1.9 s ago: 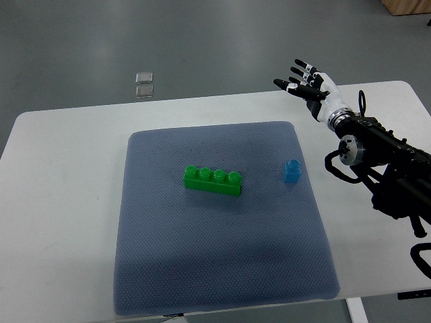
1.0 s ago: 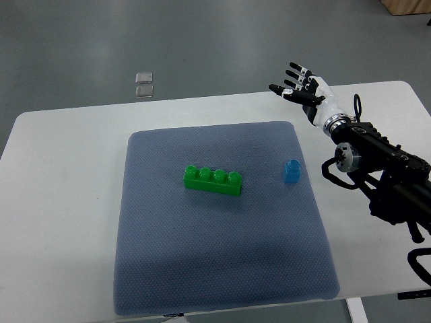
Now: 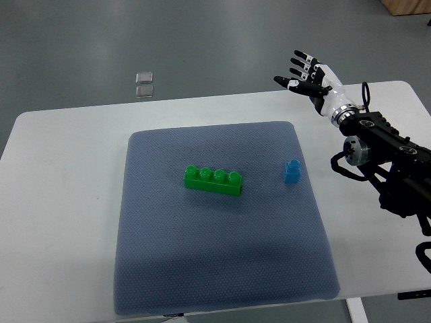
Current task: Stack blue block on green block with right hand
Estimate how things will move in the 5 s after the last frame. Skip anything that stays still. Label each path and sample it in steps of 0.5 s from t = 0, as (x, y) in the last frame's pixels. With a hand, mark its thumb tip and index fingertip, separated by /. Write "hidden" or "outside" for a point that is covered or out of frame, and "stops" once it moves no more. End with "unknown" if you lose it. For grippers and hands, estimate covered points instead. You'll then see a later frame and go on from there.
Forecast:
white and black robot hand: (274, 79)/(295, 52) (282, 106)/(289, 72) (290, 133)/(283, 92) (302, 164)/(284, 121) (305, 179)/(285, 141) (303, 173)/(283, 141) (301, 177)/(282, 152) (298, 180)/(279, 157) (298, 180)/(280, 160) (299, 180)/(281, 162) (298, 177)/(283, 162)

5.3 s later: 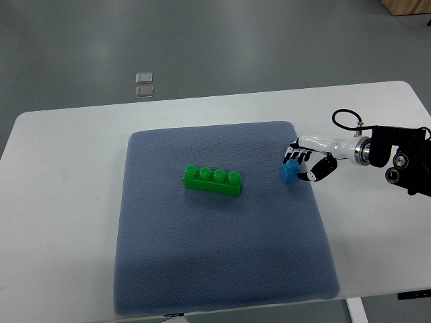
small blue block: (290, 172) (290, 173) (289, 165) (253, 134) (229, 144) (214, 162) (216, 166) (217, 168) stops
white and black robot hand: (298, 176)/(284, 162) (297, 176)/(284, 163) (295, 168)/(282, 156) (262, 137)/(247, 125) (238, 145)/(221, 136) (223, 161)/(204, 156) (225, 164)/(207, 160) (226, 166)/(209, 163) (227, 166)/(209, 164) stops

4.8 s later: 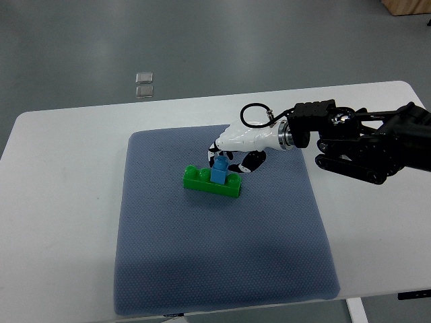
white and black robot hand: (228, 168)/(211, 166) (230, 167)/(212, 165) (232, 166)/(214, 165) (233, 166)/(215, 165) (232, 167)/(214, 166) (229, 170)/(211, 170) (228, 170)/(210, 169) (233, 162)/(215, 162) (234, 164)/(216, 163) (237, 166)/(217, 163) (240, 168)/(212, 161)

